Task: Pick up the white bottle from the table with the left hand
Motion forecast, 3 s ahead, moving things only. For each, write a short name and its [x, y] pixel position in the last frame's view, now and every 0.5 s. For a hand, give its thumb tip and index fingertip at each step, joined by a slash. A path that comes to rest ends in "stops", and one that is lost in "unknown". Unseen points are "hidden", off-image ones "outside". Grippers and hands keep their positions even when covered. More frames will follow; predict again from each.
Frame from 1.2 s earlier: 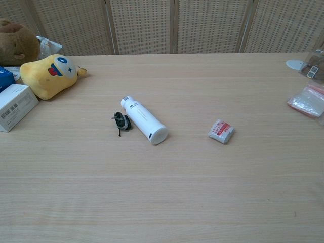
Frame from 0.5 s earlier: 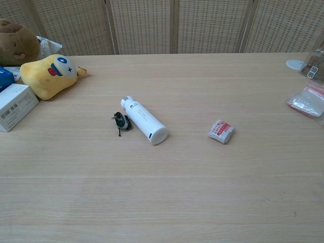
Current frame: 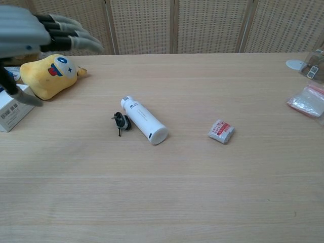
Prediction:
white bottle: [145, 121] [145, 121] [145, 121] [145, 121] [143, 124] [138, 80] [134, 31]
small dark green toy tank: [122, 123] [122, 123] [122, 123] [122, 123] [106, 141] stops
left robot hand: [41, 104]/[102, 50] [83, 129]/[141, 99] [112, 138]/[160, 106] [133, 142]/[176, 110] [144, 137]/[164, 118] [143, 96]/[160, 74] [141, 48]/[161, 21]

